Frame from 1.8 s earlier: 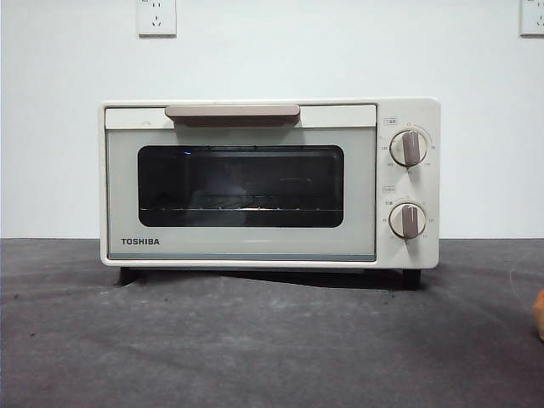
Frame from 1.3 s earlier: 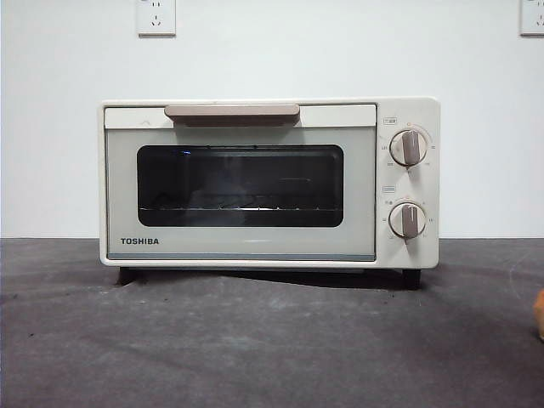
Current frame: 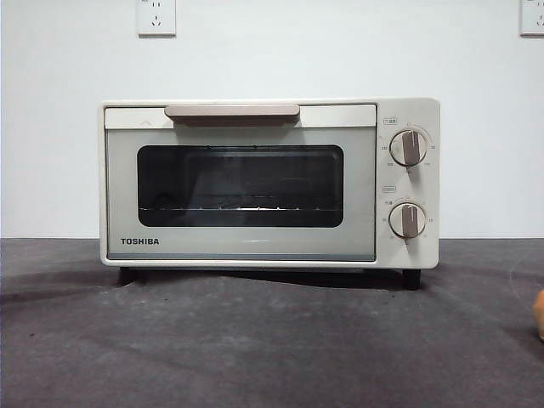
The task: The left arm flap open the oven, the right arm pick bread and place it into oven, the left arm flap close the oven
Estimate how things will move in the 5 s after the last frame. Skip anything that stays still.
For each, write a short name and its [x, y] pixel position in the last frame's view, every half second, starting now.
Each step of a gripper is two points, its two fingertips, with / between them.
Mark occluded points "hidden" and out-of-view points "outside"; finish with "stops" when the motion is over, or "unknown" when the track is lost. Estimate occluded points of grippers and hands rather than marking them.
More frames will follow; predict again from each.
left gripper: outside outside outside outside outside outside [19, 2]/[64, 0] [26, 6]/[71, 0] [56, 30]/[99, 0] [104, 68]/[143, 4] [179, 64]/[198, 41]
right gripper: outside outside outside outside [534, 153]/[542, 161] [532, 228]/[542, 243] [536, 307]/[542, 326] [542, 315]/[542, 330] [542, 306]/[542, 316] outside outside

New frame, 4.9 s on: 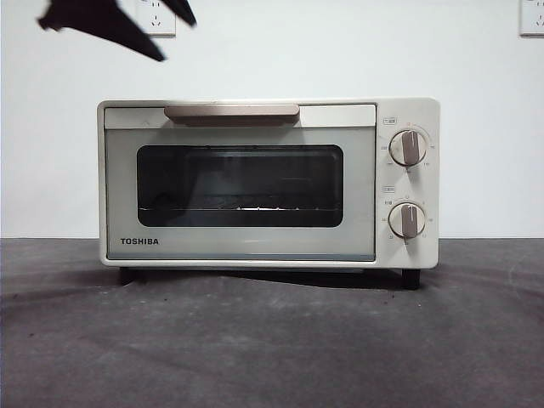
golden braided bread: hidden hidden hidden hidden hidden hidden hidden hidden [440, 56] [287, 156] [284, 172]
oven door with glass window and brown handle: [241, 182] [241, 182] [241, 182] [241, 182] [239, 182] [231, 203] [223, 251] [218, 289] stops
left gripper: [163, 59]/[194, 23] [208, 76]/[215, 68] [214, 90]/[220, 84] [211, 103]/[217, 98] [211, 116]/[216, 110] [201, 176]/[210, 169] [187, 215]/[196, 209] [144, 170]/[154, 162] [72, 37]/[84, 27] outside outside
right gripper: outside outside outside outside outside outside outside outside outside [266, 143]/[298, 155] [264, 154]/[299, 175]

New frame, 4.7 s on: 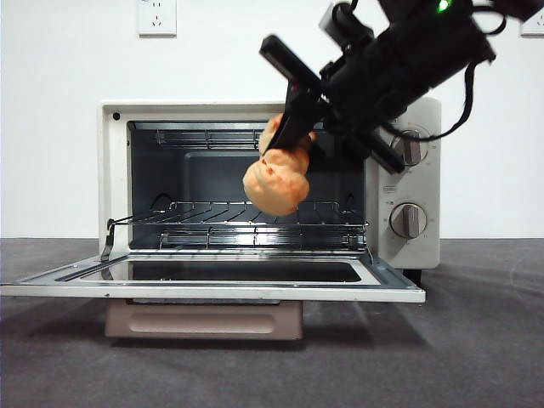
golden braided bread: [279, 167] [287, 174] [288, 185] [282, 196] [282, 196] [282, 196] [282, 196] [283, 188] [285, 181] [286, 187] [286, 189]
oven door with glass window and brown handle: [218, 289] [218, 289] [218, 289] [218, 289] [218, 289] [218, 289] [218, 288] [225, 240] [234, 186] [240, 182] [241, 182]
left gripper: outside outside outside outside [45, 151]/[56, 144] outside [12, 329]/[22, 320] [52, 267]/[58, 260] [99, 184]/[102, 180] [113, 112]/[116, 107] [77, 47]/[80, 41]
right gripper: [264, 154]/[293, 165] [264, 154]/[301, 179] [257, 139]/[303, 178] [280, 68]/[337, 123] [405, 1]/[468, 28] outside outside outside outside outside outside

